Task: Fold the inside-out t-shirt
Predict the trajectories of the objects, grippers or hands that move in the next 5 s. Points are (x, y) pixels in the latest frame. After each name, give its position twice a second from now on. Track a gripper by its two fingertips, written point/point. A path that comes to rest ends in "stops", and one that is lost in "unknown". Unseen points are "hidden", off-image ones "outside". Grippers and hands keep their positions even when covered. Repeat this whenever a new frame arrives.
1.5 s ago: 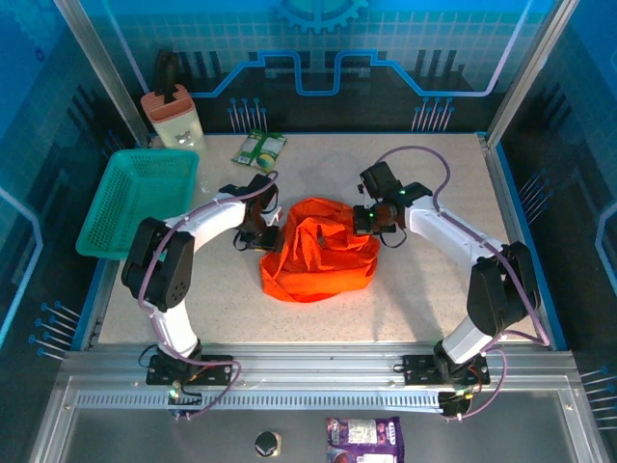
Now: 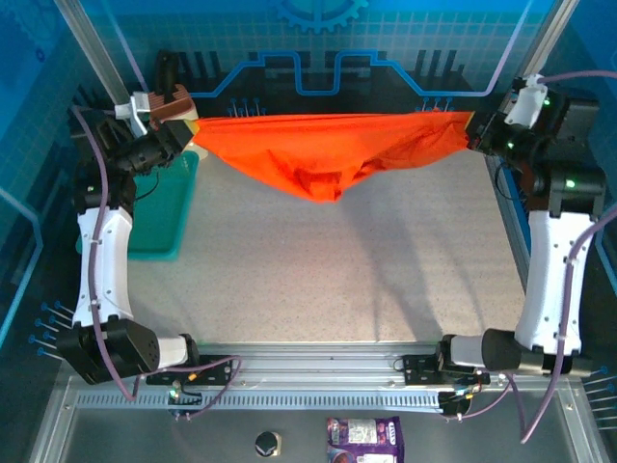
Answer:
orange t-shirt: (326, 150) (322, 187) (319, 223) (317, 237) (317, 237) (317, 236) (317, 231) (355, 205) (323, 176) (325, 188) (327, 228)
robot's left gripper: (195, 126)/(195, 126) (253, 167)/(253, 167) (253, 183)/(262, 178) (269, 238)/(282, 234) (300, 295)/(315, 294) (307, 306)/(316, 308) (298, 295)/(298, 295) (242, 227)/(242, 227) (199, 138)/(199, 138) (216, 219)/(217, 218) (224, 245)/(224, 245)
robot's right gripper: (472, 119)/(473, 119) (439, 165)/(441, 166) (395, 199)/(403, 200) (357, 242)/(368, 243) (356, 247)/(368, 247) (354, 245)/(367, 245) (360, 247)/(361, 247) (405, 184)/(406, 184) (449, 144)/(450, 144) (427, 220)/(437, 222) (367, 215)/(376, 214)

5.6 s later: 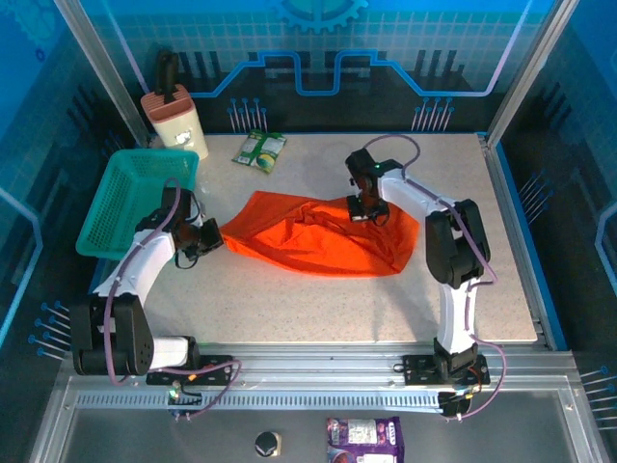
orange t-shirt: (328, 236) (335, 213) (335, 225) (335, 225) (335, 225) (335, 225) (335, 224) (336, 218) (325, 181) (306, 135) (392, 126)
robot's left gripper: (220, 243)/(220, 243) (213, 231)/(213, 231) (222, 236)/(222, 236) (223, 234)/(223, 234) (222, 234)/(223, 234) (222, 234)/(223, 234) (222, 234)/(223, 234) (221, 225)/(221, 225) (235, 159)/(235, 159) (202, 53)/(203, 52) (218, 77)/(218, 77)
robot's right gripper: (362, 219)/(362, 219) (393, 161)/(393, 161) (389, 182)/(398, 182) (364, 228)/(377, 228) (361, 231)/(370, 240) (357, 222)/(362, 233) (360, 230)/(362, 238) (372, 205)/(372, 205) (442, 82)/(443, 82) (449, 88)/(450, 88) (537, 39)/(538, 40)

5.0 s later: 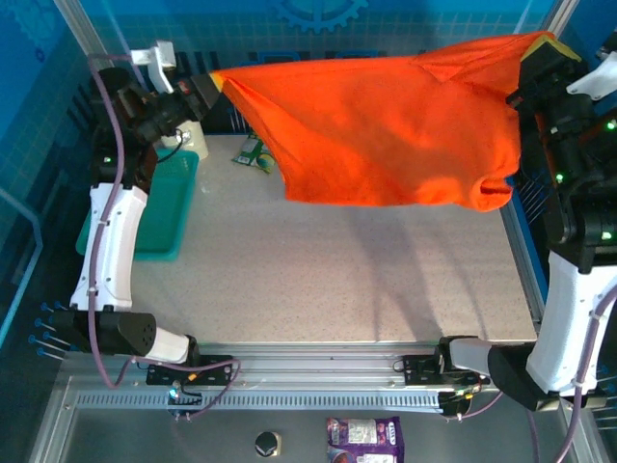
orange t-shirt: (392, 126) (382, 146) (371, 166) (373, 145) (382, 98) (376, 124) (361, 195) (360, 205) (359, 207) stops
robot's left gripper: (219, 78)/(219, 78) (210, 82)/(211, 82) (193, 95)/(194, 95) (260, 98)/(260, 98) (265, 18)/(265, 18) (273, 154)/(273, 154) (273, 230)/(274, 230) (261, 254)/(265, 252) (257, 251)/(267, 247) (263, 250)/(274, 246) (263, 240)/(274, 236)
robot's right gripper: (538, 39)/(539, 39) (519, 62)/(520, 63) (580, 82)/(581, 83) (513, 70)/(514, 70) (549, 11)/(549, 11) (468, 180)/(468, 180) (443, 255)/(443, 255) (449, 274)/(451, 278) (419, 265)/(430, 274) (368, 275)/(387, 278) (356, 290)/(382, 294)

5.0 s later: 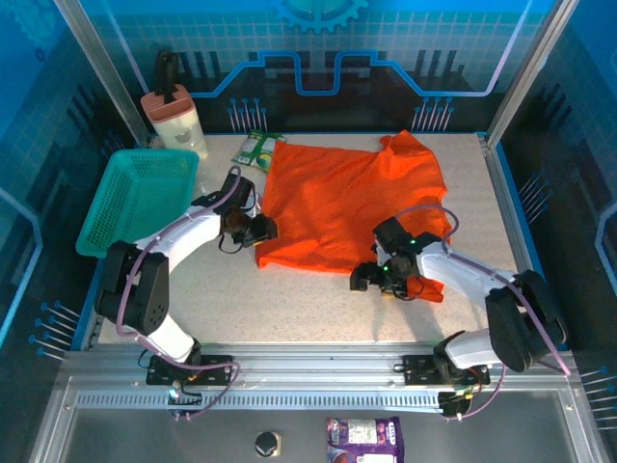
robot's left gripper: (263, 240)/(274, 236) (256, 246)/(263, 244) (251, 265)/(257, 263) (251, 262)/(258, 261) (251, 261)/(257, 259) (227, 257)/(233, 253) (227, 258)/(233, 253) (254, 255)/(262, 250) (292, 235)/(302, 230) (287, 235)/(298, 230) (276, 233)/(287, 227)
robot's right gripper: (356, 289)/(382, 294) (371, 288)/(394, 294) (375, 293)/(393, 292) (376, 295)/(381, 294) (321, 281)/(331, 272) (268, 270)/(275, 255) (268, 259)/(268, 259) (319, 246)/(320, 246) (311, 247)/(320, 249) (309, 225)/(320, 225) (304, 229)/(316, 226)

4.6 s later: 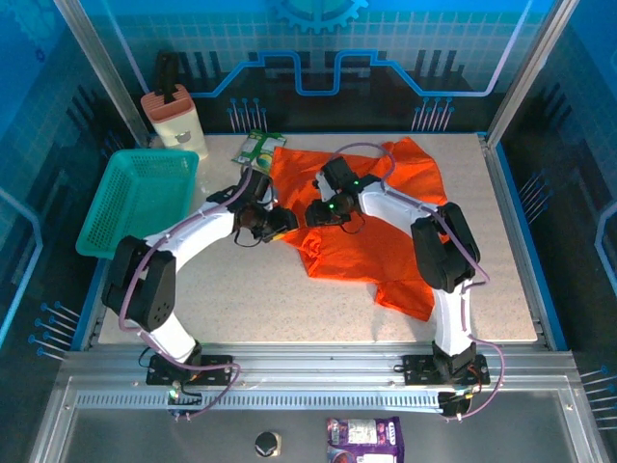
orange t-shirt: (366, 218) (366, 218) (366, 218) (356, 228) (345, 238) stops
robot's left gripper: (284, 233)/(295, 228) (275, 234)/(286, 228) (270, 236)/(281, 229) (235, 225)/(246, 217) (232, 231)/(241, 224) (266, 259)/(271, 256) (261, 268)/(267, 265) (260, 186)/(266, 183) (275, 180)/(279, 178) (264, 182)/(268, 179) (271, 182)/(276, 177)
robot's right gripper: (309, 223)/(320, 223) (303, 229)/(316, 226) (308, 234)/(313, 233) (282, 241)/(282, 240) (251, 271)/(263, 268) (360, 249)/(375, 253) (394, 266)/(410, 277) (390, 206)/(407, 212) (393, 164)/(407, 170) (408, 172)/(420, 183) (399, 169)/(410, 179)

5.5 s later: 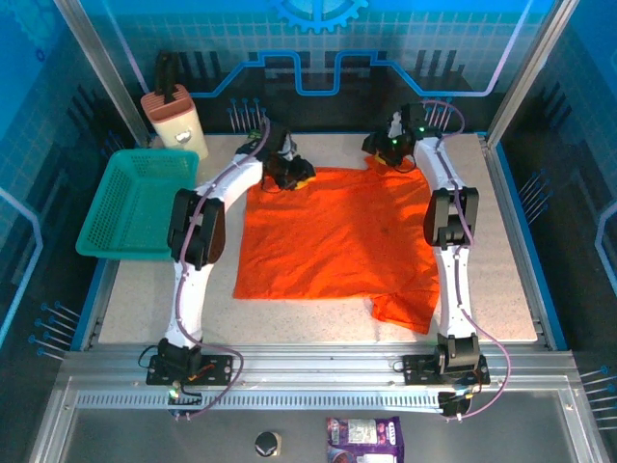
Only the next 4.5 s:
robot's left gripper: (307, 182)/(313, 178) (317, 244)/(325, 241) (314, 245)/(322, 241) (285, 226)/(294, 222) (244, 265)/(254, 259) (234, 298)/(241, 293) (238, 298)/(244, 293) (236, 300)/(243, 296) stops
robot's right gripper: (362, 151)/(374, 159) (360, 153)/(372, 162) (360, 146)/(371, 156) (385, 167)/(400, 177) (403, 258)/(418, 268) (416, 283)/(432, 294) (419, 287)/(436, 298) (425, 297)/(441, 309) (426, 309)/(441, 321) (424, 315)/(436, 328)

